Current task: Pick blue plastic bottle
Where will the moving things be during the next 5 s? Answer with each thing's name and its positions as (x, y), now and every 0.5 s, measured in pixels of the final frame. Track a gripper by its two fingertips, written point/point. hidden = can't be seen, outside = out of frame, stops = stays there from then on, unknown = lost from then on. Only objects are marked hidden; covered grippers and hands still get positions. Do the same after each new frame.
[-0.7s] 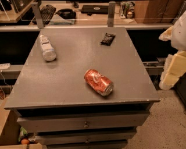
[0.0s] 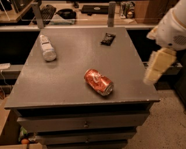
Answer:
clear plastic bottle with label: (47, 48) (47, 48) (47, 48) (47, 48) (47, 48) (47, 48) (47, 48) (47, 48) (47, 48) (48, 48) (50, 45)
robot gripper: (148, 83)/(147, 36) (109, 75)/(115, 31) (82, 71)/(92, 29) (68, 69)/(79, 27) (61, 65)/(76, 27) (51, 57)/(70, 27) (42, 52)/(63, 30) (36, 50)/(59, 35) (34, 53)/(59, 41) (37, 54)/(57, 47) (44, 51)/(57, 44)

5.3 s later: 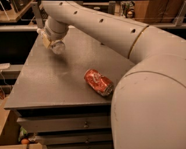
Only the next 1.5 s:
clear plastic bottle with label: (51, 42) (61, 36) (70, 30) (77, 26)
robot gripper: (47, 48)/(57, 41) (56, 42)/(64, 35) (66, 37)/(72, 29) (72, 34)/(76, 25)

